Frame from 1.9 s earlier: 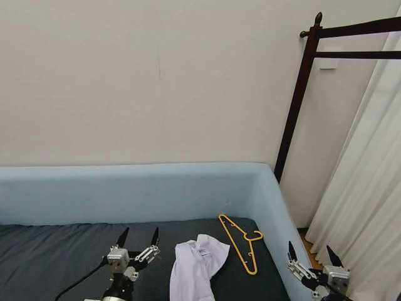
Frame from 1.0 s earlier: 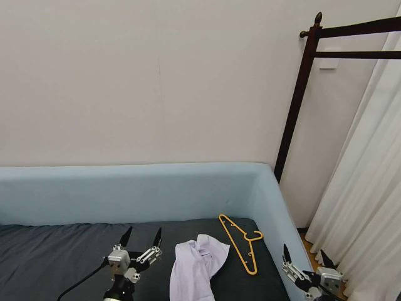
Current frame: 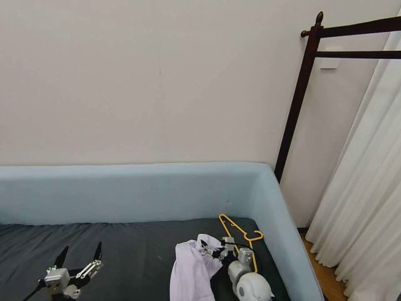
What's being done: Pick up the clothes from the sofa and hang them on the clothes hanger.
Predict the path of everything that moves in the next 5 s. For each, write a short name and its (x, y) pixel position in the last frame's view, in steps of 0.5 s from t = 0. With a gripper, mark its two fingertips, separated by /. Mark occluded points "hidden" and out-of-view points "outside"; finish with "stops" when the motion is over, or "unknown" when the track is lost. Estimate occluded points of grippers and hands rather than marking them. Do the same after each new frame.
lavender shirt: (195, 270) (195, 270) (195, 270) (195, 270) (195, 270) (196, 269) (200, 257) (202, 231) (211, 240) (220, 259) (221, 262)
robot's left gripper: (67, 249)/(98, 245) (62, 251)/(93, 246) (62, 252)/(92, 246) (61, 255)/(92, 249) (59, 256)/(90, 250) (59, 257)/(90, 251) (57, 257)/(89, 251) (48, 259)/(80, 251) (53, 257)/(85, 250) (67, 254)/(97, 248) (57, 258)/(88, 251)
robot's right gripper: (220, 241)/(203, 240) (210, 254)/(195, 256) (205, 260)/(199, 261) (204, 257)/(204, 257) (206, 261)/(198, 262) (202, 262)/(202, 262) (204, 230)/(204, 230) (203, 155)/(203, 155) (235, 179)/(235, 179) (258, 252)/(258, 252) (240, 224)/(228, 224)

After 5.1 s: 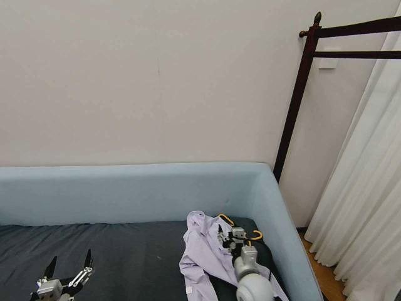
robot's left gripper: (57, 259)/(88, 252) (40, 266)/(74, 258) (43, 265)/(77, 257) (45, 266)/(79, 258) (50, 263)/(82, 255) (57, 259)/(88, 252) (58, 260)/(89, 252) (46, 265)/(79, 257) (44, 268)/(78, 259) (49, 266)/(82, 257) (61, 260)/(91, 253)
robot's right gripper: (232, 224)/(218, 225) (224, 228)/(207, 232) (218, 250)/(206, 254) (213, 258)/(210, 259) (203, 266)/(203, 266) (208, 298)/(208, 298) (197, 268)/(189, 272) (215, 253)/(199, 257) (221, 254)/(212, 256) (215, 252)/(212, 252) (202, 218)/(202, 218)

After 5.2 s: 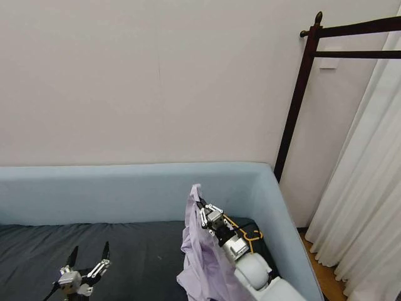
lavender shirt: (212, 259) (202, 242) (193, 234) (186, 236) (181, 233) (175, 228) (151, 202) (149, 217) (158, 257) (158, 262) (159, 264)
robot's left gripper: (75, 250)/(103, 245) (116, 234)/(140, 238) (142, 225)/(162, 231) (150, 226)/(158, 228) (149, 227)/(156, 230) (141, 220)/(141, 220) (93, 147)/(93, 147) (98, 162)/(98, 162) (112, 214)/(112, 214) (113, 220)/(113, 220) (121, 221)/(121, 221)
robot's right gripper: (198, 198)/(198, 198) (187, 173)/(187, 173) (179, 157)/(179, 157) (166, 161)/(166, 162) (158, 161)/(158, 161) (170, 156)/(170, 156) (195, 128)/(195, 128) (193, 154)/(193, 154) (190, 220)/(190, 220) (217, 225)/(208, 229) (258, 242)/(240, 244)

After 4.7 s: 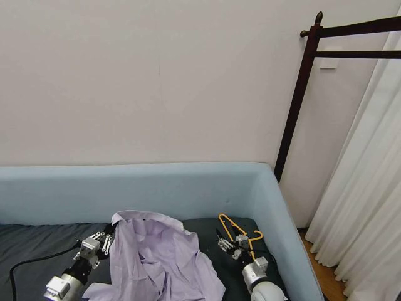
orange plastic hanger: (242, 243) (242, 243) (242, 243) (241, 238) (226, 232) (203, 237) (189, 241) (184, 234) (178, 228) (172, 228) (166, 228)
robot's left gripper: (116, 222)/(116, 222) (123, 220)/(123, 220) (122, 219)/(122, 219) (123, 219)/(123, 219) (122, 217)/(122, 217) (125, 215)/(125, 215) (138, 218)/(138, 218) (157, 231)/(157, 231) (172, 253)/(172, 254) (148, 243)/(155, 250) (127, 202)/(140, 225)
robot's right gripper: (231, 226)/(218, 229) (265, 250)/(247, 252) (263, 259)/(252, 260) (258, 265)/(256, 265) (256, 233)/(254, 234) (246, 265)/(244, 267) (227, 247)/(226, 248) (220, 241)/(218, 242) (222, 234)/(221, 235) (225, 221)/(224, 222) (217, 228)/(216, 229)

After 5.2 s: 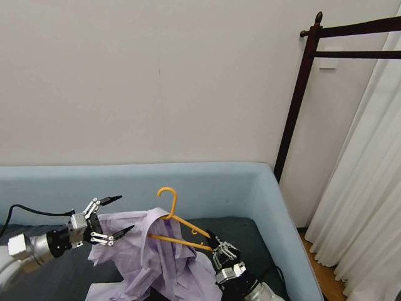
lavender shirt: (154, 260) (147, 264) (140, 269) (133, 273) (127, 263) (133, 258) (135, 258) (134, 258) (140, 253) (147, 246) (151, 239)
orange plastic hanger: (164, 228) (152, 232) (141, 237) (130, 242) (124, 223) (129, 216) (133, 214) (131, 214) (129, 215) (133, 214) (140, 211)
robot's left gripper: (120, 199)/(131, 226) (113, 224)/(111, 249) (111, 241)/(110, 248) (105, 245)/(105, 247) (101, 235)/(101, 235) (107, 228)/(107, 228) (112, 227)/(112, 227) (110, 226)/(110, 226) (108, 227)/(108, 227) (111, 225)/(111, 225) (114, 222)/(114, 222)
robot's right gripper: (209, 232)/(208, 233) (191, 239)/(190, 240) (187, 238)/(186, 239) (190, 234)/(187, 236) (195, 235)/(178, 249) (175, 240)/(154, 250) (170, 242)/(154, 248) (166, 245)/(163, 246) (184, 222)/(184, 222) (208, 186)/(208, 186) (191, 186)/(191, 186)

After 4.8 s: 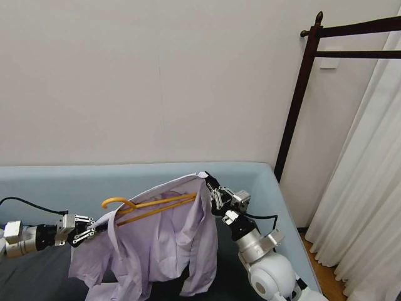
lavender shirt: (148, 240) (157, 238) (156, 241) (157, 239) (158, 237) (161, 241) (164, 253) (165, 260) (173, 249) (186, 227) (196, 209)
orange plastic hanger: (138, 213) (144, 208) (142, 206) (143, 200) (144, 194) (149, 198) (160, 215) (164, 224) (172, 208) (185, 175) (196, 149)
robot's left gripper: (113, 223)/(113, 223) (124, 220)/(124, 220) (120, 220)/(120, 220) (125, 217)/(125, 217) (124, 206)/(124, 206) (127, 205)/(127, 205) (139, 215)/(139, 215) (141, 223)/(141, 224) (143, 220)/(143, 220) (119, 172)/(121, 190) (132, 154)/(146, 171)
robot's right gripper: (207, 173)/(207, 173) (171, 214)/(171, 214) (159, 239)/(159, 239) (148, 259)/(148, 259) (155, 254)/(151, 262) (211, 194)/(199, 215) (215, 206)/(206, 233) (205, 225)/(202, 240) (204, 234)/(204, 236) (223, 198)/(223, 200) (242, 156)/(240, 158)

